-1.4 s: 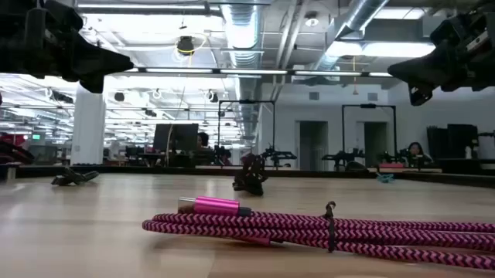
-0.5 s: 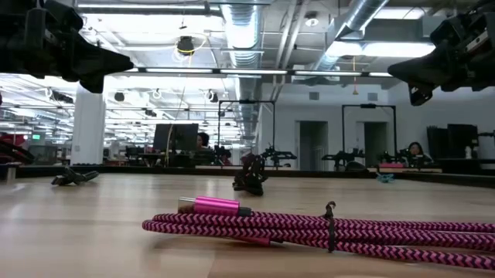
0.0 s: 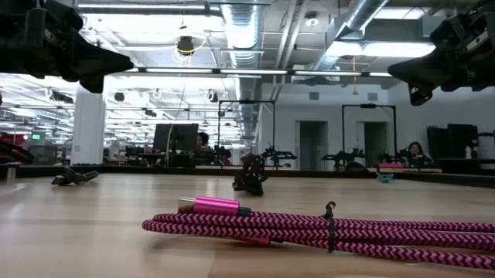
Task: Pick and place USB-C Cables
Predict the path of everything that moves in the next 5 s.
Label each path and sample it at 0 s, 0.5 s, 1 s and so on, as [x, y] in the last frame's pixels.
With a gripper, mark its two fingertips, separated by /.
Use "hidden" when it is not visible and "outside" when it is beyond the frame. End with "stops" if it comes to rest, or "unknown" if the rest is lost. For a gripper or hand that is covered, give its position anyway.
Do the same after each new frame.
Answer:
robot's left gripper: [131, 66]/[128, 63] [131, 66]/[128, 63] [131, 66]/[128, 63] [131, 66]/[128, 63] [134, 66]/[133, 64] [134, 55]/[133, 53] [132, 51]/[133, 49] [133, 60]/[134, 58] [133, 70]/[135, 69] [132, 77]/[134, 75] [129, 81]/[133, 80]
robot's right gripper: [389, 73]/[387, 75] [389, 73]/[387, 75] [389, 73]/[387, 75] [389, 73]/[387, 75] [389, 73]/[387, 75] [385, 60]/[384, 62] [379, 58]/[378, 60] [362, 72]/[362, 78] [359, 127]/[372, 133] [373, 169]/[386, 169] [380, 187]/[389, 186]

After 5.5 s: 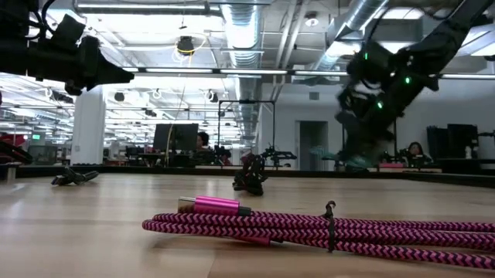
teal coiled cable: [343, 158] [258, 90] [175, 37] [161, 48] [162, 50] [161, 62] [145, 57] [125, 39] [6, 40] hidden hidden
robot's left gripper: [131, 79]/[134, 76] [148, 67]/[147, 59] [154, 47]/[148, 36] [151, 37]/[143, 27] [150, 36]/[147, 31] [150, 49]/[148, 45] [140, 60]/[143, 55] [137, 56]/[143, 53] [139, 72]/[142, 68] [130, 98]/[130, 92] [130, 97]/[128, 92]
robot's right gripper: [331, 155]/[332, 155] [248, 89]/[249, 90] [170, 41]/[171, 42] [157, 47]/[158, 49] [157, 50]/[158, 52] [149, 63]/[151, 64] [139, 49]/[140, 53] [119, 39]/[121, 43] outside outside outside

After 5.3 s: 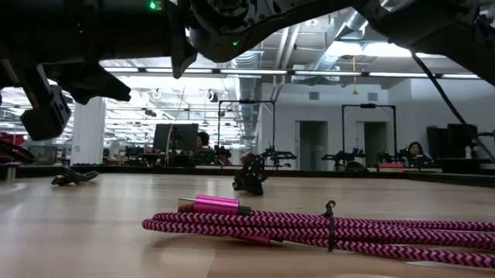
black bundled cable: [75, 177] [75, 177] [75, 177] [75, 177] [75, 177] [75, 177] [75, 177] [75, 177] [83, 176] [77, 157] [58, 124]
robot's left gripper: [130, 97]/[129, 91] [130, 97]/[129, 91] [129, 97]/[128, 91] [129, 98]/[128, 91] [129, 99]/[128, 93] [126, 103]/[126, 97] [121, 112]/[120, 107] [123, 110]/[123, 104] [124, 108]/[123, 103] [122, 112]/[121, 107] [119, 115]/[117, 111]
robot's right gripper: outside outside outside outside outside outside [17, 77]/[61, 111] [53, 139]/[91, 159] [67, 179]/[100, 184] [107, 175]/[111, 176] [129, 138]/[129, 138]

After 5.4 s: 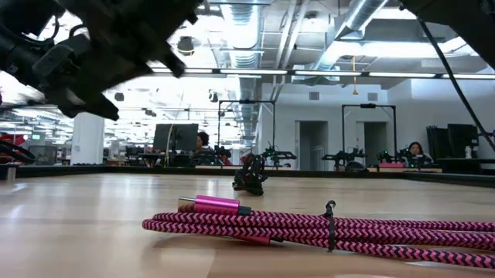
black bundled cable: [45, 100] hidden [32, 83] [35, 81] [45, 87] [55, 125] [41, 186] [47, 188] [58, 190] [67, 188] [55, 189]
robot's left gripper: [117, 117]/[116, 111] [112, 113]/[107, 105] [83, 99]/[63, 82] [53, 81]/[19, 57] [73, 96]/[54, 84] [56, 67]/[56, 66] [70, 54]/[64, 48] [95, 93]/[89, 89] [94, 99]/[84, 93] [94, 117]/[84, 113] [95, 118]/[85, 114]
robot's right gripper: [70, 89]/[71, 89] outside/[0, 47] [68, 91]/[68, 91] [72, 79]/[73, 79] [83, 75]/[85, 75] [72, 67]/[83, 69] [82, 81]/[87, 83] [11, 150]/[56, 162] [52, 182]/[68, 185] [79, 182]/[80, 182] [42, 178]/[84, 186]

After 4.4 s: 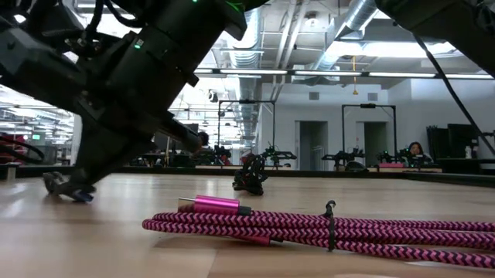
black bundled cable: [68, 188] [56, 189] [46, 190] [133, 122] [218, 86] [166, 79] [105, 51] [159, 66] [157, 65] [156, 65] [132, 60]
robot's left gripper: [94, 117]/[84, 113] [95, 118]/[85, 114] [96, 117]/[86, 114] [98, 112]/[88, 108] [111, 101]/[104, 96] [117, 92]/[110, 88] [116, 95]/[108, 91] [106, 107]/[96, 104] [104, 113]/[96, 109] [126, 84]/[120, 78] [125, 42]/[113, 29]
robot's right gripper: [78, 187]/[78, 187] [51, 176]/[88, 184] [80, 231]/[94, 230] [140, 116]/[146, 117] [220, 94]/[225, 93] [181, 87]/[186, 87] [94, 17]/[101, 20] [120, 113]/[125, 113] [132, 134]/[136, 136] [159, 58]/[161, 63] [134, 36]/[136, 40]

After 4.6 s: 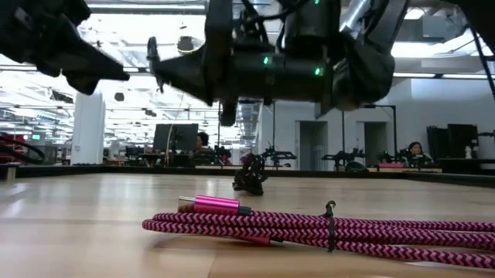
black bundled cable: [155, 65] [126, 59] [96, 54] [66, 48] hidden hidden hidden hidden hidden hidden hidden
black cable with red connectors: [250, 175] [250, 175] [250, 175] [250, 175] [250, 175] [250, 175] [249, 175] [248, 177] [245, 176] [243, 174] [217, 153]
robot's left gripper: [129, 71]/[122, 63] [121, 30]/[107, 16] [111, 14]/[107, 10] [75, 22]/[75, 22] outside outside outside outside outside outside outside
robot's right gripper: [154, 67]/[155, 71] [127, 40]/[130, 44] [105, 39]/[108, 43] [116, 59]/[136, 74] [161, 70]/[185, 80] [180, 65]/[203, 78] [215, 134]/[240, 143] [235, 176]/[260, 181] [244, 187]/[248, 188] [232, 181]/[237, 182] [231, 180]/[237, 181]

